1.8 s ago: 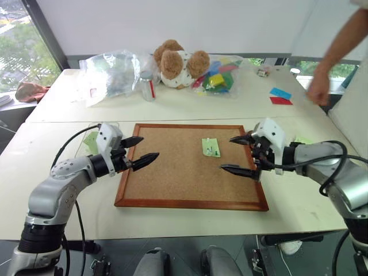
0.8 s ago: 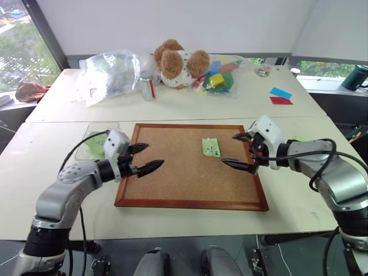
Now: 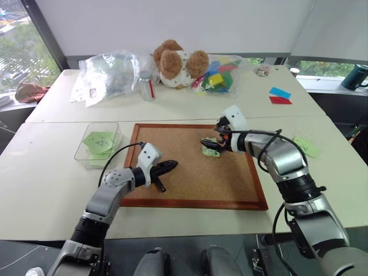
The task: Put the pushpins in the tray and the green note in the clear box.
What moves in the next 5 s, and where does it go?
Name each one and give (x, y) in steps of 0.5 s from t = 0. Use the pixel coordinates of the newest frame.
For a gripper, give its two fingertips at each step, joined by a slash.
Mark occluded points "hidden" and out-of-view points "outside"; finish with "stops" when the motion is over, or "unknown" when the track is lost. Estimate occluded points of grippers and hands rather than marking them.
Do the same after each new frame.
white pushpin: (208, 139) (206, 139) (205, 140) hidden hidden hidden hidden hidden (256, 137) stops
green pushpin: (216, 152) (214, 152) (214, 152) (214, 152) (214, 152) (213, 152) (213, 152) (213, 152) (213, 152) (232, 143) (250, 133)
right gripper: (200, 141)/(214, 129) (200, 142)/(209, 134) (202, 140)/(206, 137) (216, 125)/(219, 122) (241, 125)/(243, 122) (254, 137)/(257, 132) (242, 131)/(260, 123) (211, 158)/(224, 144) (208, 154)/(215, 147) (227, 143)/(233, 138) (246, 132)/(250, 128)

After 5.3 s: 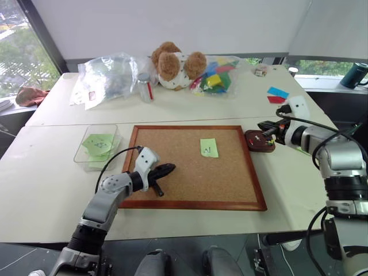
green sticky note: (209, 148) (209, 148) (209, 148) (209, 148) (209, 148) (209, 148) (207, 145) (203, 138) (192, 141) (187, 141) (186, 140)
green pushpin: (262, 128) hidden hidden hidden (263, 140) (263, 140) (263, 140) hidden hidden hidden hidden
left gripper: (176, 166)/(173, 164) (176, 166)/(173, 164) (176, 166)/(173, 164) (176, 166)/(173, 164) (176, 166)/(173, 164) (175, 166)/(173, 164) (174, 165)/(171, 163) (173, 162)/(168, 159) (194, 140)/(187, 142) (202, 132)/(196, 135) (197, 133)/(194, 135)
right gripper: (258, 125)/(260, 123) (259, 135)/(266, 131) (252, 139)/(267, 133) (222, 143)/(237, 130) (197, 155)/(206, 146) (201, 154)/(207, 148) (202, 150)/(205, 147) (200, 146)/(202, 143) (191, 150)/(192, 147) (186, 151)/(187, 148) (185, 149)/(187, 146)

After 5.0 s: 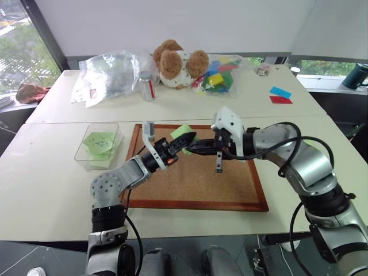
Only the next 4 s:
green sticky note: (186, 140) (186, 140) (185, 138) (182, 137) (181, 138) (179, 137) (156, 121) (107, 111) (94, 131)
left gripper: (197, 133)/(194, 135) (197, 135)/(194, 136) (193, 134)/(191, 136) (189, 133)/(187, 135) (189, 133)/(187, 135) (187, 132)/(185, 134) (164, 115)/(163, 117) (114, 105)/(111, 107) (99, 117)/(80, 118)
right gripper: (185, 149)/(187, 146) (187, 141)/(189, 138) (219, 134)/(221, 131) (258, 129)/(260, 127) (254, 140)/(256, 137) (248, 138)/(265, 129) (228, 136)/(242, 119) (202, 153)/(208, 128) (194, 162)/(198, 136)

